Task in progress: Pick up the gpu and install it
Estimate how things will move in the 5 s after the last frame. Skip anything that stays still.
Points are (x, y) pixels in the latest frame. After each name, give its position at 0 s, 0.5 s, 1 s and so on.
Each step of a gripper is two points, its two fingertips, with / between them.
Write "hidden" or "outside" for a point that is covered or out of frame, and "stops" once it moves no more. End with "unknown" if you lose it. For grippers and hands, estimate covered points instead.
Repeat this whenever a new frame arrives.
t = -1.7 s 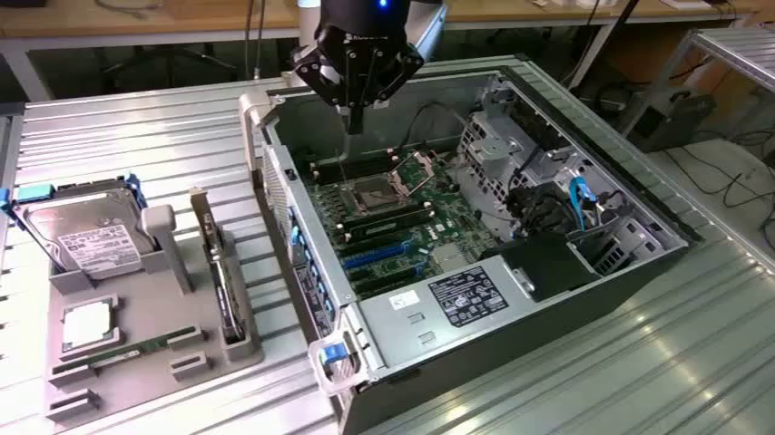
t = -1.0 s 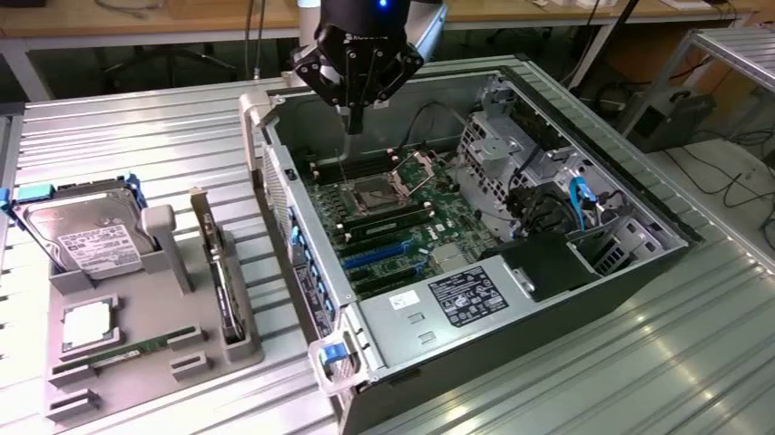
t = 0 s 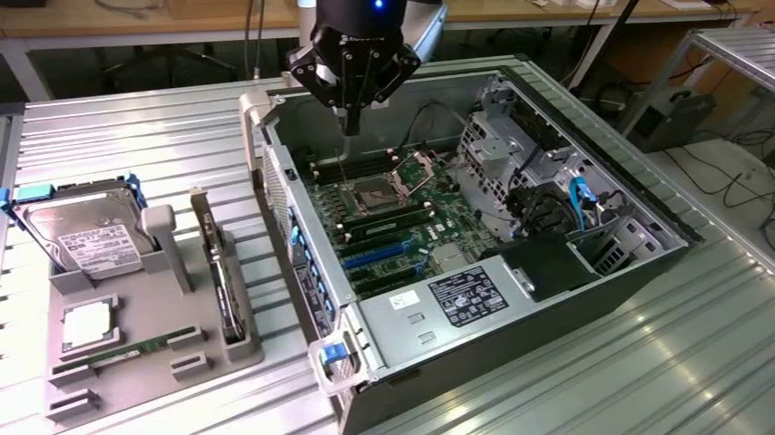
gripper: (348, 134)/(347, 134) (334, 142)/(334, 142) (312, 156)/(311, 156) (293, 165)/(292, 165) (267, 178)/(266, 178) (244, 188)/(244, 188) (219, 201)/(218, 201) stops

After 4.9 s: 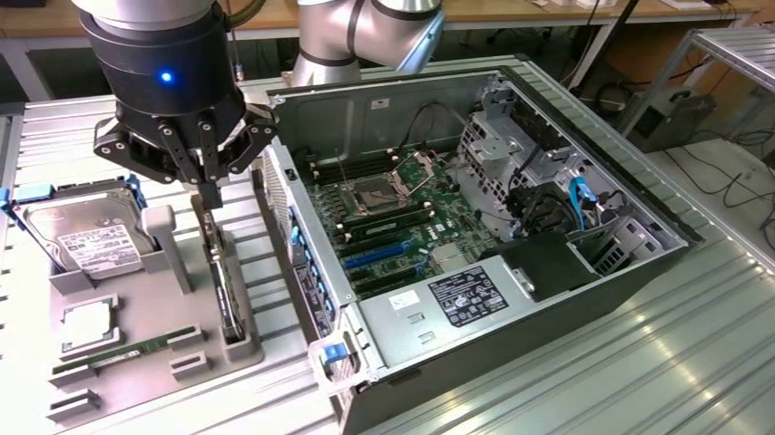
gripper: (215, 205)/(214, 205) (220, 204)/(209, 206) (228, 206)/(198, 211) (221, 215)/(191, 221) (216, 227)/(187, 233) (218, 235)/(189, 241) (221, 247)/(193, 253) (225, 257)/(197, 263) (228, 263)/(201, 268) (231, 267)/(205, 273) (233, 273)/(207, 278)

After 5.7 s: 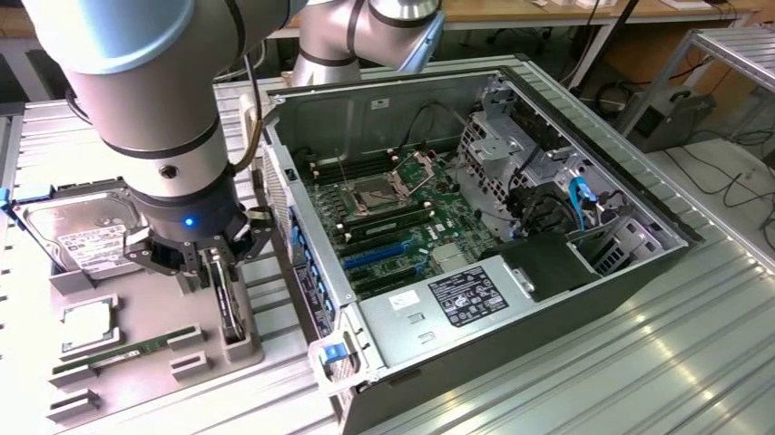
graphics card with metal bracket: (220, 275) (220, 275) (220, 275) (220, 275) (220, 275) (221, 275) (221, 275) (222, 275) (222, 272) (223, 268) (223, 255)
gripper: (234, 278)/(210, 284) (235, 279)/(210, 285) (235, 282)/(210, 287) (234, 283)/(210, 289) (232, 284)/(212, 289) (230, 284)/(214, 288) (229, 284)/(214, 288) (230, 283)/(215, 287) (232, 278)/(217, 282) (232, 270)/(217, 274) (231, 255)/(215, 260)

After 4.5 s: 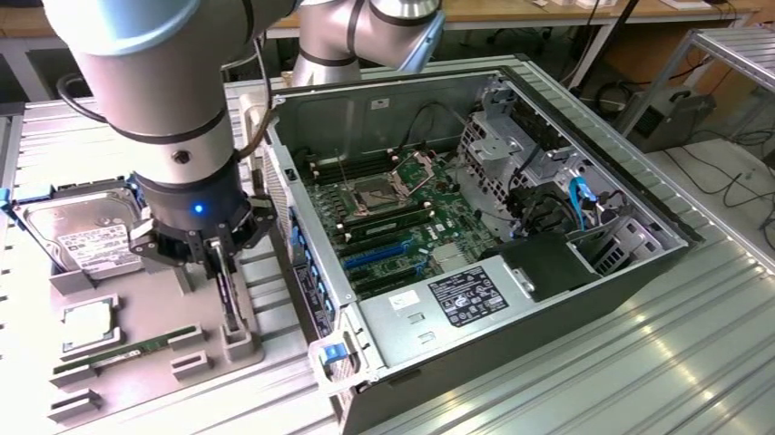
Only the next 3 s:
graphics card with metal bracket: (223, 268) (223, 255) (221, 242) (220, 229) (219, 215) (231, 192) (237, 179)
gripper: (232, 270)/(217, 274) (231, 255)/(215, 260) (228, 242)/(212, 246) (228, 228)/(210, 233) (228, 211)/(210, 216) (236, 185)/(216, 189) (254, 166)/(233, 170)

